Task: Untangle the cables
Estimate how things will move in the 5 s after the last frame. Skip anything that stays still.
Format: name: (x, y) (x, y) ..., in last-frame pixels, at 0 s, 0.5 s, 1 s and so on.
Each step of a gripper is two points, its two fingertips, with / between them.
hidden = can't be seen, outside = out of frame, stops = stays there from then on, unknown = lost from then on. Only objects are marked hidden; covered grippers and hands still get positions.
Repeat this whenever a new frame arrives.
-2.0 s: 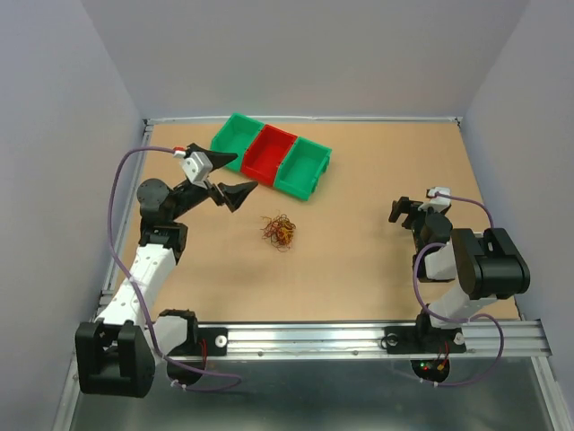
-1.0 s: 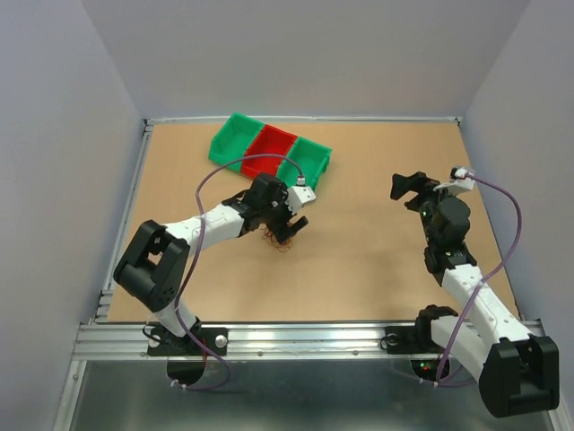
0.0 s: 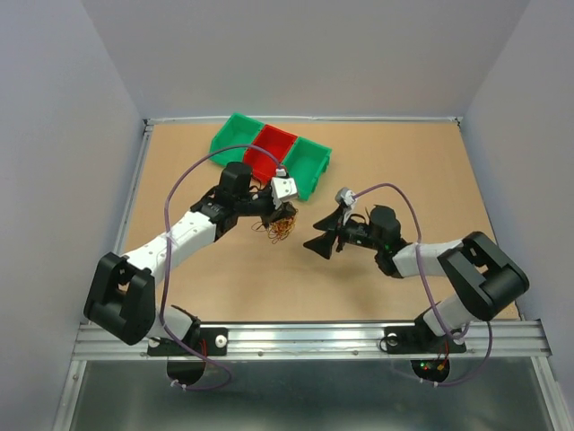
dark brown cable: (276, 224) (274, 220) (284, 202) (276, 192) (228, 187) (228, 192) (253, 220) (257, 228) (252, 220) (238, 216) (237, 219)
dark brown cable: (274, 224) (273, 220) (285, 205) (280, 195) (230, 192) (229, 196) (249, 232) (255, 237) (250, 230) (233, 229) (228, 233)
dark brown cable: (279, 225) (277, 222) (297, 205) (319, 198) (315, 194) (310, 215) (302, 233) (300, 241) (297, 242) (292, 231) (299, 233)
yellow cables: (283, 225) (282, 222) (314, 208) (362, 208) (397, 212) (369, 224) (332, 237) (329, 243) (330, 244) (335, 238) (347, 239)
thin red cables: (280, 229) (277, 225) (306, 212) (351, 213) (381, 217) (357, 236) (330, 249) (328, 254) (328, 254) (328, 249) (344, 248)
robot's left gripper: (295, 212)/(295, 212) (294, 215)/(294, 215) (249, 180)/(249, 180) (244, 179)/(244, 179) (180, 163)/(180, 163) (186, 156)/(186, 156) (249, 188)/(249, 188) (257, 199)/(257, 199) (249, 188)/(249, 188) (198, 163)/(209, 167) (255, 180)/(273, 210)
robot's right gripper: (303, 244)/(311, 226) (282, 224)/(282, 223) (334, 201)/(334, 201) (370, 206)/(370, 206) (428, 211)/(428, 211) (404, 216)/(409, 217) (312, 242)/(328, 223) (273, 257)/(280, 229) (265, 259)/(269, 233) (290, 235)/(290, 235) (328, 216)/(328, 216)

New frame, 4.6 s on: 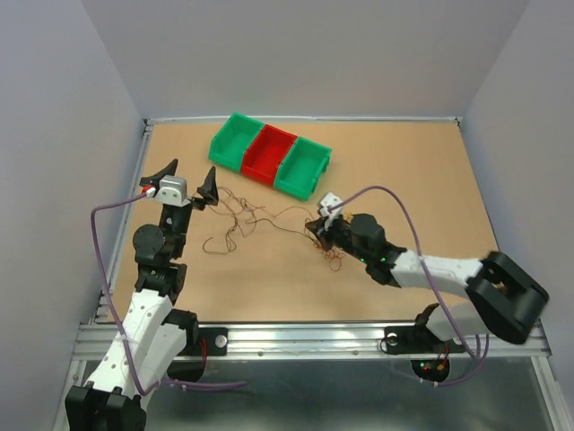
dark brown cable: (235, 215) (237, 220) (239, 225) (240, 228) (240, 228) (242, 228) (242, 228) (242, 228) (246, 232) (261, 239) (286, 242)
dark brown cable: (229, 229) (228, 234) (227, 239) (224, 242) (224, 240) (224, 240) (224, 240) (224, 240) (226, 241) (240, 245) (271, 248)
dark brown cable: (291, 228) (301, 234) (310, 239) (316, 242) (316, 241) (330, 229) (352, 242) (349, 244) stops
yellow cables: (336, 237) (349, 240) (363, 243) (372, 246) (372, 246) (372, 246) (375, 246) stops
thin red cables: (328, 248) (348, 249) (368, 249) (382, 250) (382, 250) (384, 248) stops
robot's left gripper: (177, 159)/(212, 166) (274, 195)/(287, 227) (282, 196)/(293, 225) (256, 179)/(275, 201) (229, 158)/(255, 176) (230, 158)/(255, 176) (227, 162)/(253, 179) (216, 158)/(243, 172) (201, 152)/(232, 164) (230, 158)/(254, 179) (288, 210)/(294, 243)
robot's right gripper: (304, 225)/(304, 225) (325, 219)/(325, 219) (369, 207)/(369, 207) (337, 224)/(366, 217) (296, 234)/(310, 225) (342, 214)/(342, 214) (345, 214)/(374, 211) (283, 238)/(301, 221) (261, 221)/(263, 219) (305, 216)/(305, 216) (313, 219)/(313, 219)

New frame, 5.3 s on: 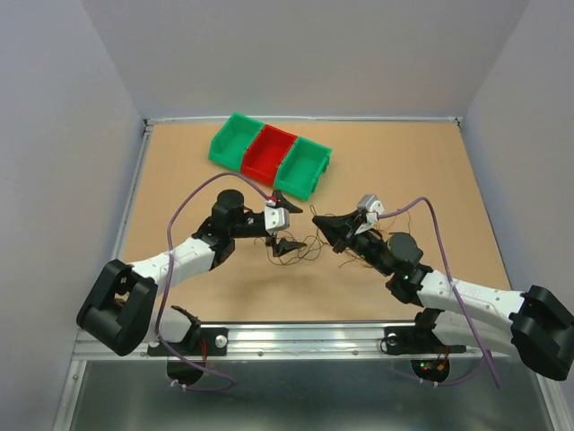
dark brown cable: (301, 244) (299, 217) (314, 161) (293, 179) (285, 160) (282, 142) (285, 163) (280, 174) (285, 179) (294, 183) (299, 164)
dark brown cable: (289, 251) (291, 247) (298, 244) stops
robot's left gripper: (303, 211)/(307, 243) (323, 223)/(324, 237) (317, 208)/(317, 209) (262, 171)/(262, 171) (262, 136)/(262, 136) (265, 127)/(265, 127) (277, 149)/(277, 149) (285, 155)/(285, 155) (298, 157)/(298, 158) (277, 154)/(288, 163) (268, 146)/(280, 154)
robot's right gripper: (312, 217)/(312, 217) (309, 176)/(309, 176) (341, 51)/(341, 51) (324, 143)/(324, 143) (335, 143)/(335, 143) (303, 160)/(303, 160) (282, 179)/(297, 165) (280, 177)/(294, 161) (279, 166)/(289, 157) (314, 151)/(314, 151) (315, 143)/(315, 143)

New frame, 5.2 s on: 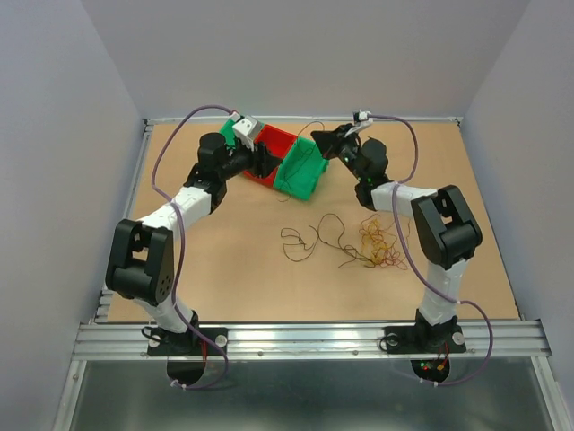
green and red three-compartment bin: (270, 155) (270, 155) (270, 155) (270, 155) (270, 156) (271, 157) (287, 164) stops
dark brown cable: (300, 157) (310, 127) (304, 142) (305, 156) (303, 172) (300, 178) (318, 183) (323, 183) stops
robot's left gripper: (271, 152)/(282, 159) (282, 163)/(290, 169) (281, 165)/(289, 170) (278, 163)/(286, 168) (267, 151)/(277, 156) (247, 144)/(259, 145) (236, 134)/(262, 140) (260, 153)/(282, 162) (262, 154)/(281, 162) (259, 137)/(282, 149) (298, 200)/(311, 225)
robot's right gripper: (313, 132)/(313, 132) (311, 116)/(311, 116) (308, 120)/(308, 120) (306, 145)/(306, 145) (308, 158)/(308, 158) (302, 168)/(302, 168) (321, 176)/(328, 176) (313, 166)/(336, 166) (310, 168)/(335, 168) (318, 161)/(341, 162) (345, 160)/(375, 164)

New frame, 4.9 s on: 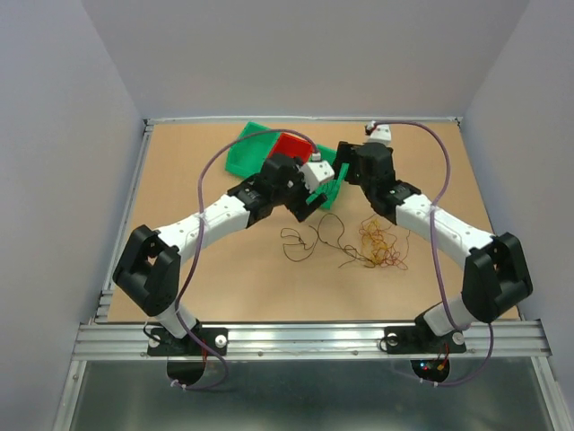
dark brown cable: (300, 243) (300, 243) (300, 243) (301, 225) (303, 207) (323, 176) (324, 175) (320, 178) stops
robot's left gripper: (300, 183)/(315, 207) (292, 232)/(302, 258) (298, 237)/(307, 261) (312, 245)/(312, 245) (308, 218)/(308, 218) (321, 165)/(321, 165) (319, 159)/(319, 159) (323, 181)/(328, 184) (315, 169)/(327, 179) (320, 191)/(335, 213) (331, 215)/(336, 244)
robot's right gripper: (335, 163)/(365, 166) (378, 159)/(408, 169) (381, 160)/(411, 169) (381, 163)/(412, 172) (388, 163)/(418, 174) (388, 163)/(419, 174) (391, 164)/(422, 175) (390, 164)/(420, 175) (387, 165)/(417, 176) (387, 167)/(418, 176) (397, 165)/(428, 175)

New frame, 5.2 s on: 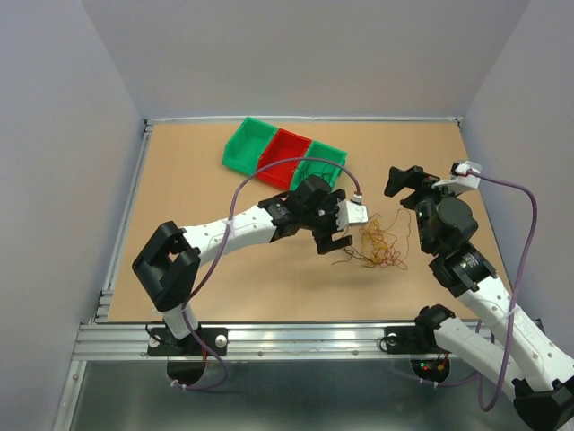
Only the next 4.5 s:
dark brown cable: (343, 242) (345, 243) (352, 243) (355, 233) (336, 210) (324, 201) (310, 185) (284, 160) (257, 149) (276, 166)
yellow cables: (376, 242) (377, 244) (376, 245) (366, 238) (346, 210) (333, 203) (323, 188) (314, 168) (292, 162) (293, 172)
thin red cables: (387, 247) (389, 247) (388, 247) (379, 244) (364, 233) (349, 229) (350, 216) (379, 204) (392, 214) (363, 227)
robot's left gripper: (339, 218)/(343, 247) (355, 238)/(356, 267) (356, 252)/(356, 252) (357, 231)/(357, 231) (336, 206)/(336, 206) (333, 197)/(333, 197) (306, 176)/(306, 176) (275, 154)/(275, 154) (236, 143)/(236, 143) (282, 154)/(282, 154)
robot's right gripper: (394, 166)/(425, 176) (400, 170)/(431, 179) (401, 170)/(432, 180) (389, 173)/(420, 180) (359, 192)/(389, 188) (331, 207)/(352, 190) (333, 206)/(333, 206) (409, 181)/(409, 181) (446, 192)/(446, 192) (368, 193)/(399, 185)

